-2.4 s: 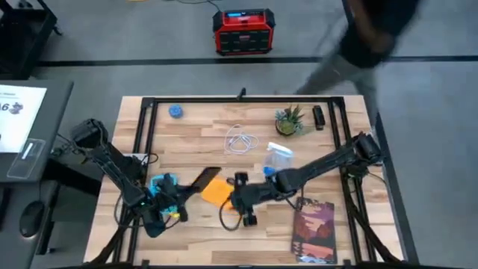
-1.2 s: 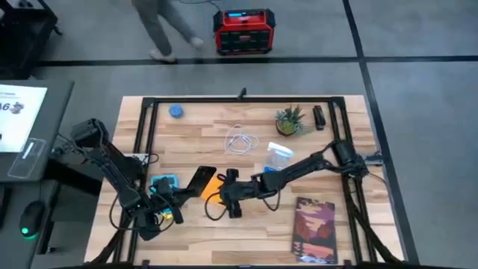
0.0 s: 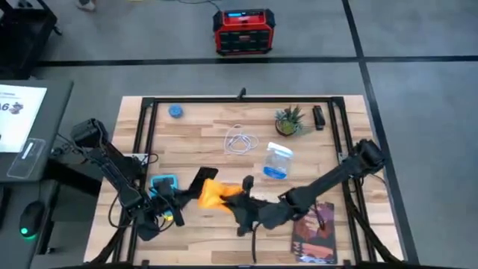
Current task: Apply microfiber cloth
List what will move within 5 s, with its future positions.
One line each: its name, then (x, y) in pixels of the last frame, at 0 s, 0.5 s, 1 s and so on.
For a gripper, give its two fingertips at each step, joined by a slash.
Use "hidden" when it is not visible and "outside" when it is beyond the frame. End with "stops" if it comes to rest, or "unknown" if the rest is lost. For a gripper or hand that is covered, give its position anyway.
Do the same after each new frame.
black smartphone: (202, 182) (205, 185) (207, 185) (207, 180) (207, 178) (207, 174) (209, 174) (211, 177) stops
orange microfiber cloth: (218, 195) (205, 196) (201, 195) (202, 193) (205, 190) (209, 188) (213, 182) (214, 178) (215, 181) (213, 183) (217, 178)
left gripper: (195, 190)/(197, 193) (197, 194)/(199, 197) (198, 194)/(201, 197) (199, 190)/(201, 193) (199, 188)/(202, 191) (200, 184)/(202, 187) (201, 184)/(203, 187) (203, 187)/(206, 190) stops
right gripper: (220, 197)/(221, 200) (208, 197)/(208, 200) (205, 197)/(205, 200) (206, 195)/(205, 198) (209, 192)/(208, 195) (213, 189)/(211, 192) (217, 181)/(214, 184) (220, 178)/(218, 181) (222, 180)/(219, 183) (220, 184)/(217, 187) (223, 180)/(220, 183)

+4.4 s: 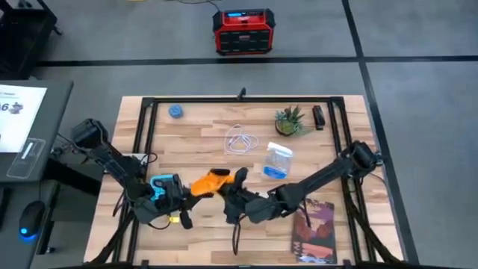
black smartphone: (213, 183) (214, 181) (212, 178) (213, 174) (215, 170) (216, 173) (217, 175) (217, 173) (217, 174) (217, 173) (218, 179)
orange microfiber cloth: (211, 184) (217, 178) (216, 181) (213, 187) (216, 185) (215, 184) (216, 183) (220, 179) (219, 180) (222, 178) (211, 189)
left gripper: (204, 191)/(206, 194) (205, 189)/(208, 192) (205, 187)/(207, 190) (205, 183)/(207, 186) (207, 179)/(209, 182) (208, 182)/(210, 185) (208, 184)/(210, 187) stops
right gripper: (219, 185)/(217, 188) (223, 180)/(221, 183) (220, 182)/(218, 185) (216, 189)/(214, 191) (218, 186)/(216, 189) (218, 186)/(217, 189) (220, 184)/(219, 187) (225, 180)/(223, 183) (225, 180)/(223, 183) (227, 179)/(225, 182) (217, 191)/(216, 194)

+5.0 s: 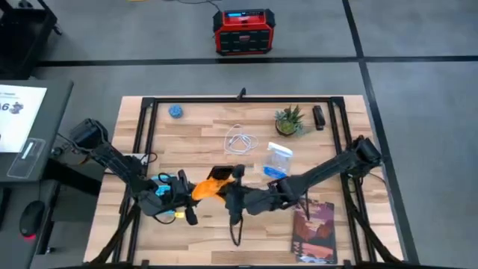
black smartphone: (218, 179) (218, 182) (219, 178) (217, 180) (213, 186) (212, 183) (215, 184) (217, 185) (219, 186) (221, 186) (223, 188)
orange microfiber cloth: (211, 189) (207, 194) (221, 177) (228, 181) (229, 202) (234, 204) stops
right gripper: (217, 191)/(216, 194) (211, 194)/(211, 197) (224, 178)/(223, 181) (230, 180)/(229, 183) (228, 199)/(229, 202) (227, 198)/(227, 204) (222, 191)/(219, 203) (217, 185)/(211, 203) (219, 184)/(216, 197) (222, 184)/(220, 192) (225, 185)/(226, 190)

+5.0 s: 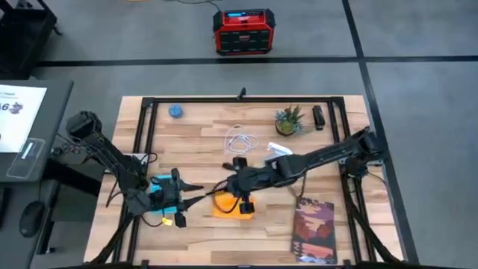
black smartphone: (223, 188) (226, 191) (227, 194) hidden hidden hidden hidden hidden hidden (235, 200) (236, 201)
left gripper: (205, 187)/(206, 196) (214, 192)/(214, 202) (212, 197)/(213, 205) (220, 195)/(221, 204) (228, 194)/(230, 203) (234, 193)/(236, 202) (232, 193)/(234, 201) (234, 195)/(235, 199) (236, 196)/(237, 199) (231, 200)/(232, 203) (230, 201)/(231, 204)
right gripper: (225, 185)/(226, 190) (226, 189)/(228, 193) (228, 192)/(229, 196) (232, 193)/(233, 197) (236, 194)/(237, 198) (238, 195)/(239, 199) (236, 195)/(236, 199) (235, 196)/(236, 200) (235, 197)/(236, 200) (239, 197)/(241, 207) (242, 194)/(240, 208)

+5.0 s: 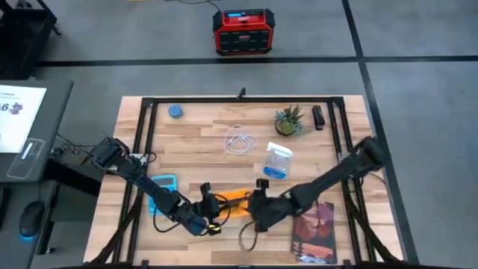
black smartphone: (236, 201) (237, 203) (237, 200) (234, 197) (234, 196) (233, 193) (233, 189) (232, 186) (231, 185) (229, 192) (228, 195)
left gripper: (230, 201)/(231, 204) (232, 203)/(232, 205) (229, 200)/(230, 206) (217, 202)/(220, 213) (205, 207)/(209, 217) (207, 203)/(211, 213) (210, 199)/(214, 209) (213, 194)/(216, 205) (210, 202)/(213, 211) (217, 201)/(220, 208) (218, 200)/(221, 204)
right gripper: (242, 194)/(240, 208) (235, 199)/(236, 209) (232, 200)/(232, 204) (227, 196)/(227, 199) (228, 195)/(228, 198) (228, 192)/(228, 195) (229, 188)/(228, 192) (229, 185)/(229, 188) (227, 184)/(226, 188) (225, 190)/(224, 194) (224, 193)/(223, 197)

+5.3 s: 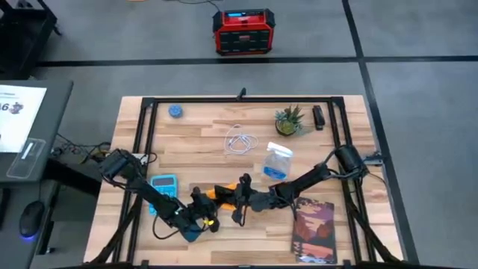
left gripper: (218, 199)/(220, 203) (212, 212)/(216, 219) (215, 209)/(219, 215) (221, 202)/(224, 206) (223, 198)/(226, 202) (226, 196)/(229, 200) (226, 198)/(229, 202) (225, 201)/(228, 205) (223, 205)/(226, 209) (225, 206)/(228, 210) (221, 213)/(224, 218)

